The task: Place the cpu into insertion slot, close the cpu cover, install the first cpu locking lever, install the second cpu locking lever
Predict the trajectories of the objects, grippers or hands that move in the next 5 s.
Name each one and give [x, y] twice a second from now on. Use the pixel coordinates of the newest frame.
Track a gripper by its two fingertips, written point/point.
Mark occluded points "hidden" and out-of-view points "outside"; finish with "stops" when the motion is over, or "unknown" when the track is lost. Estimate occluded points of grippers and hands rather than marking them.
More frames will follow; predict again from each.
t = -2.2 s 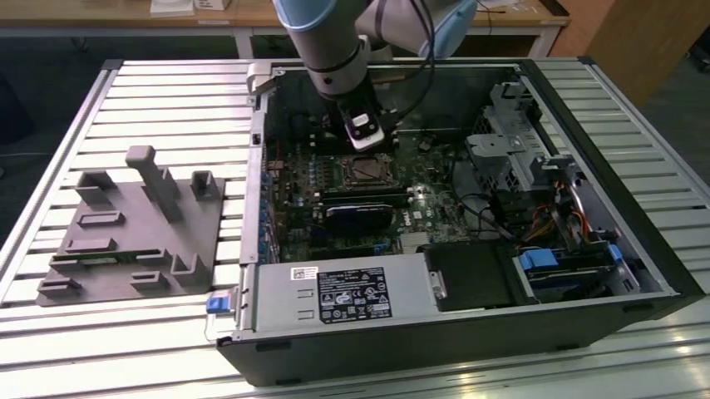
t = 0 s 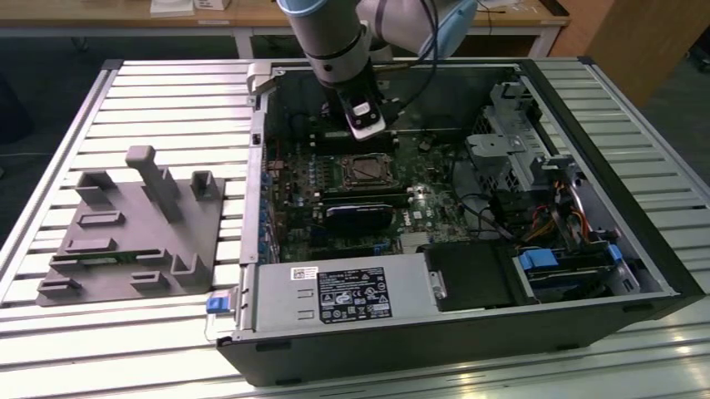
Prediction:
gripper: [372, 147]/[372, 147] [372, 147]/[372, 147] [369, 149]/[368, 149] [366, 153]/[366, 153] [366, 157]/[366, 157] [367, 161]/[367, 161] [368, 164]/[368, 164] [369, 167]/[369, 167] stops

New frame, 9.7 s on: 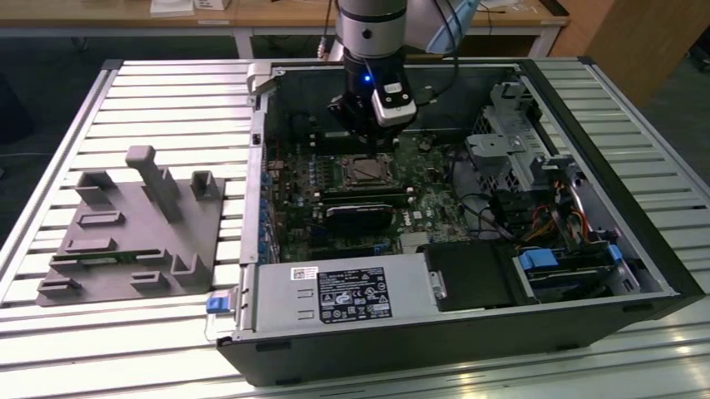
gripper: [374, 160]/[373, 160] [374, 162]/[374, 161] [374, 163]/[374, 163] [375, 164]/[374, 164] [375, 165]/[375, 165] [375, 166]/[375, 166] [375, 167]/[375, 167] [376, 168]/[375, 168] [376, 170]/[376, 170] [377, 173]/[376, 173] [377, 177]/[377, 177]

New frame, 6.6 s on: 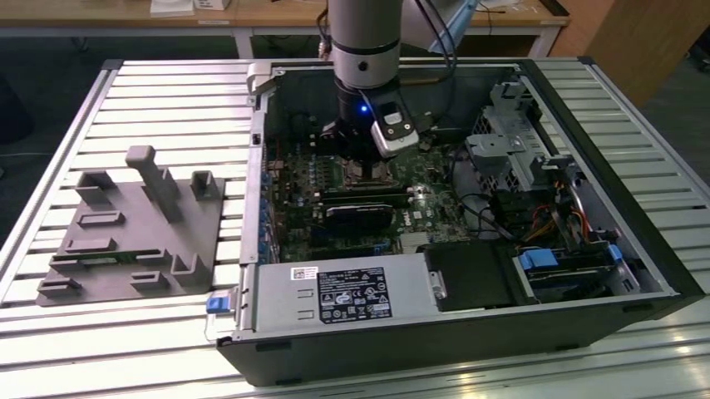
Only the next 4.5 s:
gripper: [369, 182]/[369, 182] [368, 185]/[368, 185] [365, 185]/[365, 185] [364, 187]/[364, 187] [361, 189]/[360, 189] [357, 191]/[357, 191] [356, 192]/[356, 192] stops

